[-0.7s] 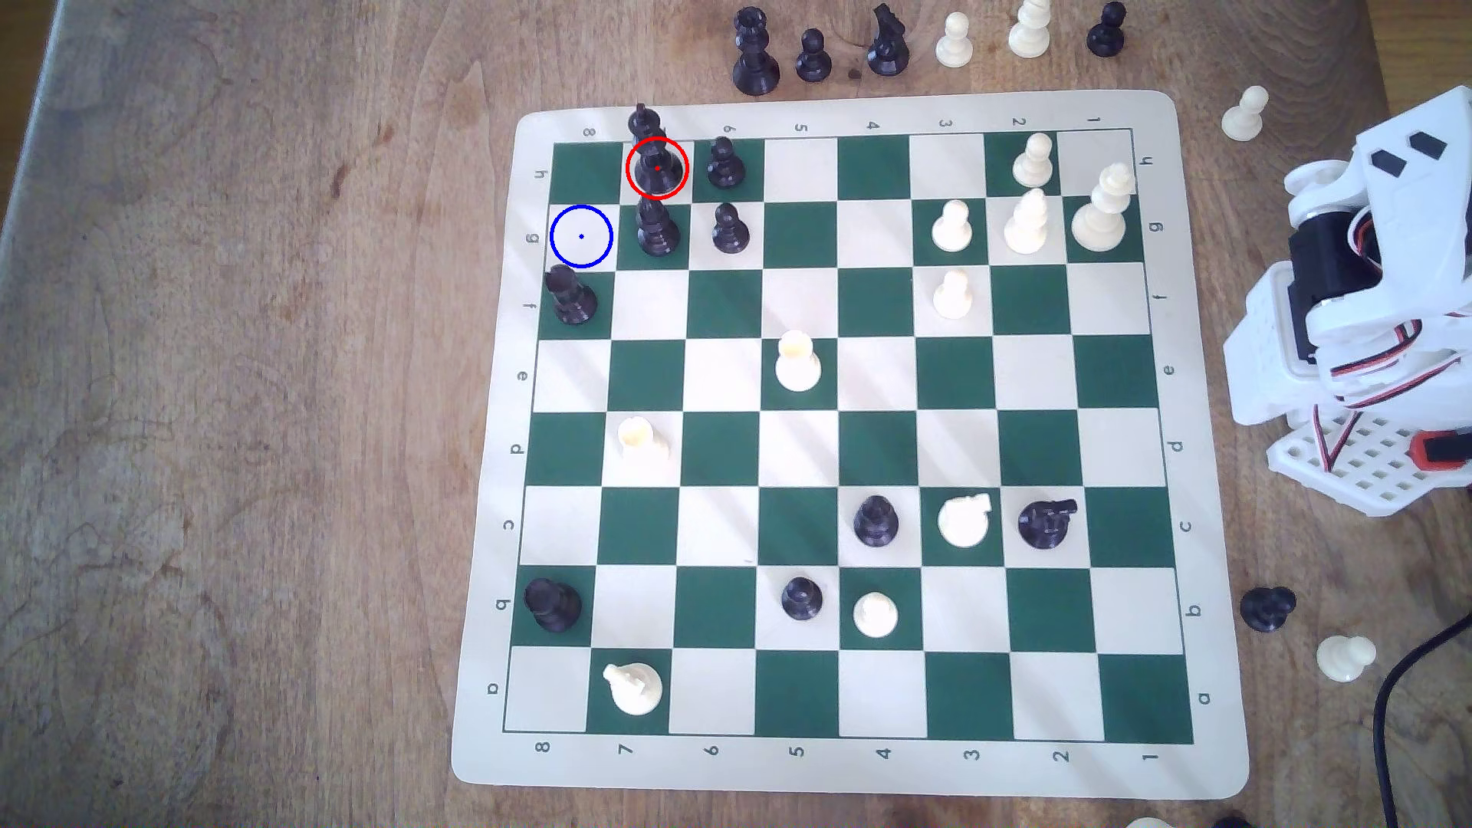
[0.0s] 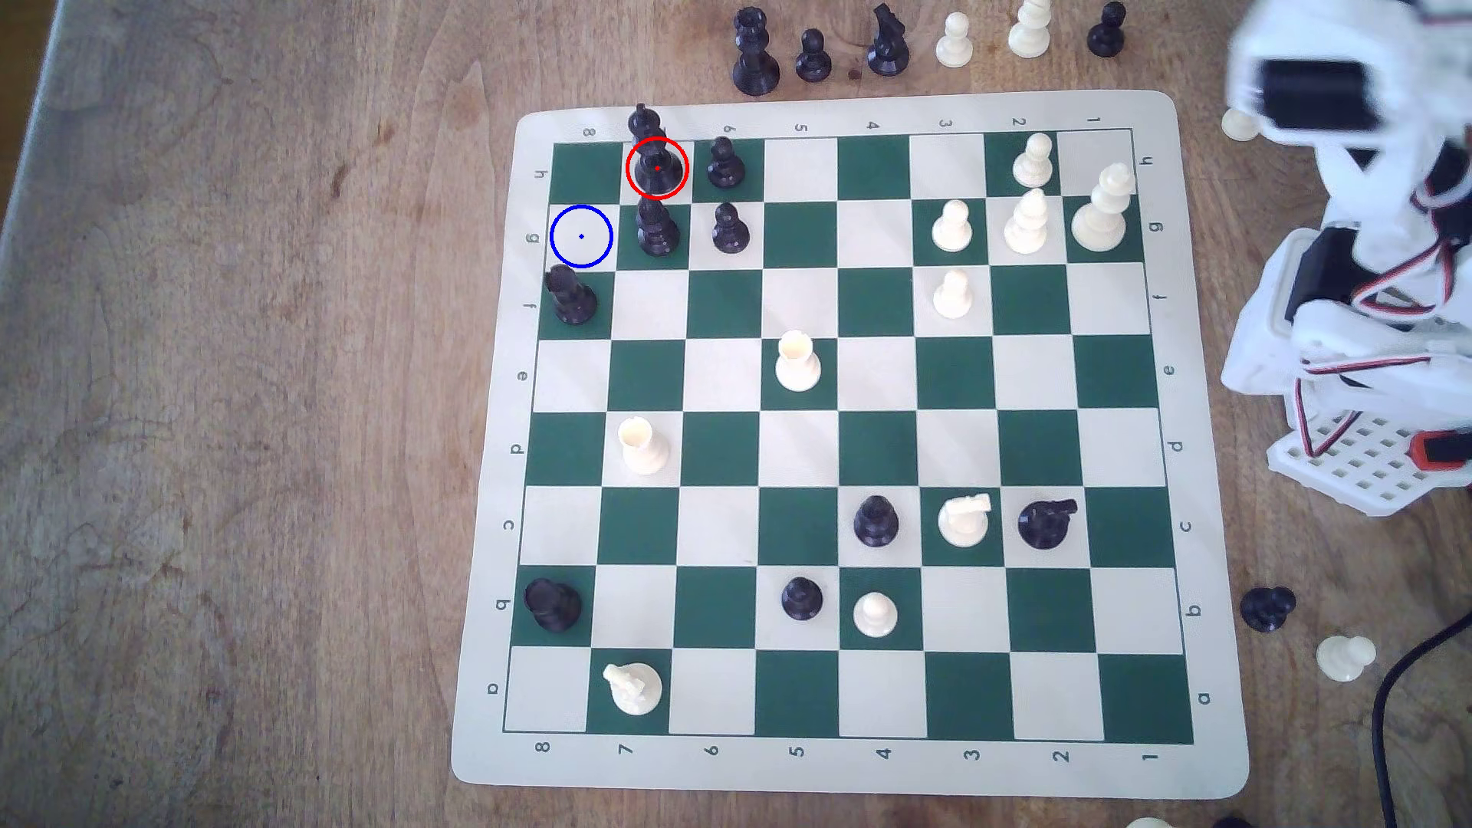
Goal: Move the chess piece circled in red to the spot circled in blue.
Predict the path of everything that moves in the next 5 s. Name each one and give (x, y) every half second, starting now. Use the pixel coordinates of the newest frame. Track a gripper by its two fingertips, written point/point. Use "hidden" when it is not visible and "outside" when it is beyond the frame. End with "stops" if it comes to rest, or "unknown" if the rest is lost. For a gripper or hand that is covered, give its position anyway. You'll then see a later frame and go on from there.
black chess king: (653, 154) (653, 154) (653, 154) (653, 154) (653, 154) (653, 154) (653, 154) (653, 154) (654, 154) (654, 152) (624, 142)
gripper: outside outside outside outside/(645, 30) (657, 38)/(629, 78) (640, 74)/(614, 112) (632, 86)/(608, 123) (632, 115)/(610, 152) (632, 117)/(616, 144) (637, 119)/(629, 134) (619, 109)/(610, 125)

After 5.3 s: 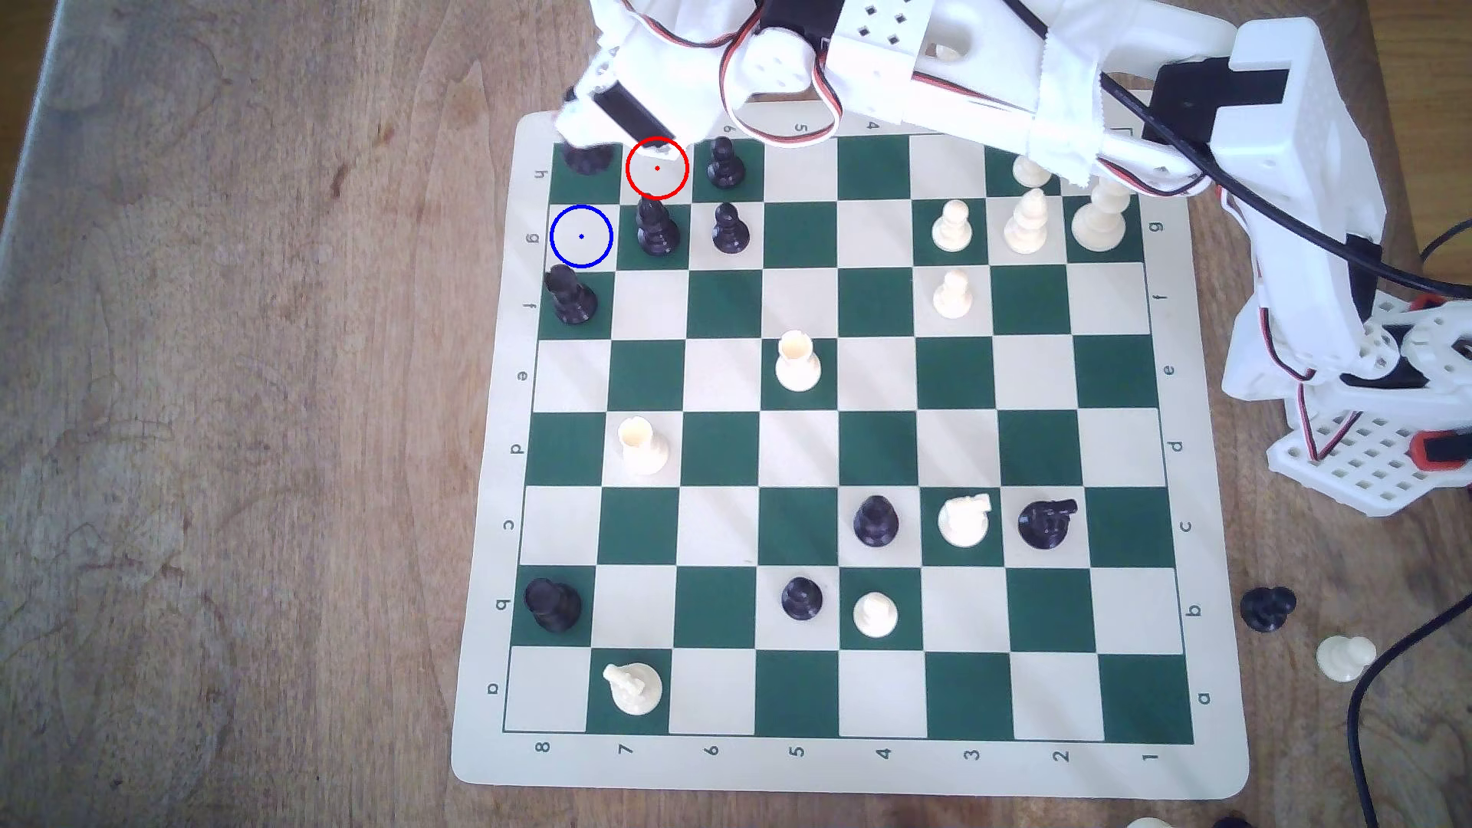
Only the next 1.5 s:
black chess king: (584, 133) (547, 191) (560, 199) (573, 207)
gripper: (567, 97)/(559, 114) (530, 160)/(523, 176) (546, 186)/(539, 202) (549, 177)/(540, 197)

